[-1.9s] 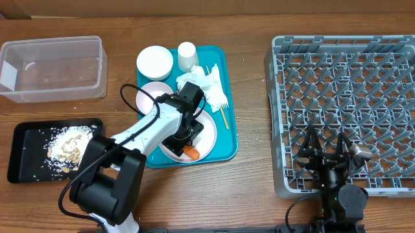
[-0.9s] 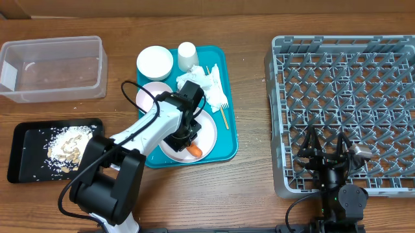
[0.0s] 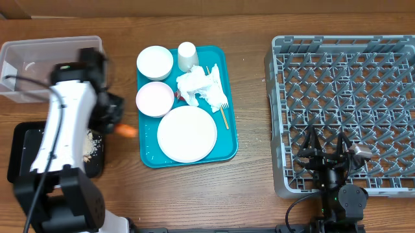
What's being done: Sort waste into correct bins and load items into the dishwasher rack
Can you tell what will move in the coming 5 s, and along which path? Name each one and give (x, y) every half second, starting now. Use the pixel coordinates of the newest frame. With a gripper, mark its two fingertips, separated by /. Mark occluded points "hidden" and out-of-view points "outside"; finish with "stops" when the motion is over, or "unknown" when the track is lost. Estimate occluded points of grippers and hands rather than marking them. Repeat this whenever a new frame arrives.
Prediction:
orange carrot: (117, 128) (55, 140) (50, 138) (62, 143) (67, 144) stops
robot's left gripper: (111, 129)/(113, 125) (50, 143)/(51, 138) (41, 140)/(41, 135) (54, 149)/(57, 138) (56, 159)/(65, 129) (71, 130)/(90, 99) (141, 139)/(174, 128) (154, 146)/(185, 139) (153, 129)/(184, 121) (151, 106)/(182, 104) (145, 107)/(175, 106)

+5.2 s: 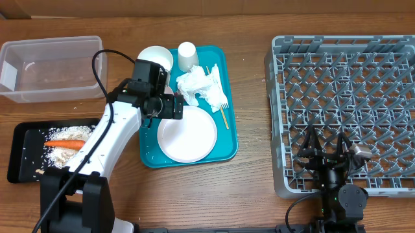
robot's left gripper: (151, 106)/(181, 107) (150, 116)/(180, 115) (161, 124)/(190, 124) (174, 140)/(205, 143) (175, 144)/(206, 146) (135, 132)/(168, 119) (90, 137)/(118, 113) (73, 134)/(103, 111) stops
robot's right gripper: (311, 128)/(340, 133) (311, 128)/(340, 133) (311, 128)/(340, 133) (311, 128)/(340, 133) (311, 128)/(340, 133) (311, 128)/(340, 133) (311, 128)/(340, 133) (311, 128)/(340, 133) (306, 127)/(322, 128) (293, 146)/(295, 132) (292, 140)/(303, 123)

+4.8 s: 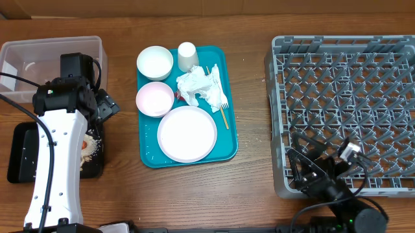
pale pink plate: (187, 134) (187, 134) (187, 134) (187, 134) (187, 134) (187, 134) (195, 126) (206, 117) (216, 107) (320, 60) (386, 42)
robot's right gripper: (290, 149)/(296, 132) (287, 107)/(304, 90) (190, 109)/(220, 98) (197, 119)/(224, 116) (202, 127)/(224, 126) (205, 132)/(222, 131) (209, 134)/(219, 134) (217, 134)/(217, 134) (243, 116)/(243, 116) (368, 78)/(368, 78) outside

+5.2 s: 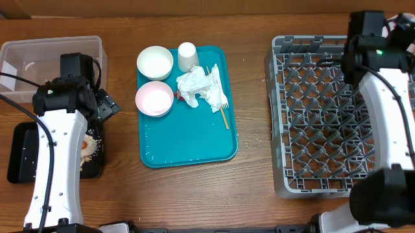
pale pink plate: (393, 43) (379, 45) (366, 49) (373, 43) (368, 58) (364, 63) stops
robot's right gripper: (414, 66)/(414, 66) (398, 56)/(398, 56) (392, 50)/(392, 50) (400, 43)/(400, 43) (395, 54)/(398, 54) (348, 44)/(387, 38) (237, 62)/(269, 50) (175, 90)/(200, 80) (156, 108)/(183, 108) (159, 108)/(182, 112) (163, 113)/(179, 116)

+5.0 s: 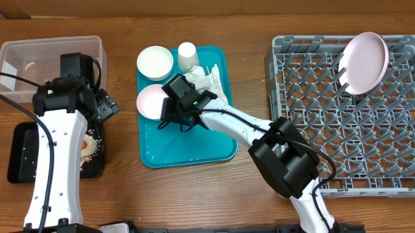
small pink bowl: (155, 102) (167, 118) (177, 116) (291, 81) (372, 76) hidden hidden hidden hidden hidden hidden
robot's right gripper: (163, 113)/(179, 116) (184, 124)/(187, 124) (198, 120)/(198, 120) (324, 84)/(324, 84) outside outside outside outside outside outside outside

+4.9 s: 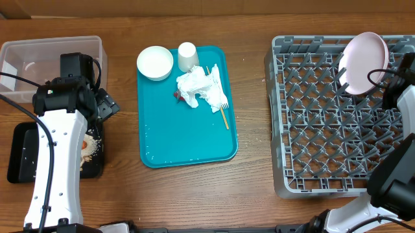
pale pink plate: (364, 63) (364, 63) (364, 63) (362, 63) (352, 65) (349, 66) stops
robot's right gripper: outside outside outside outside (411, 72)/outside outside (411, 86)/outside (396, 104)/outside (395, 97)/outside outside (404, 93)/outside

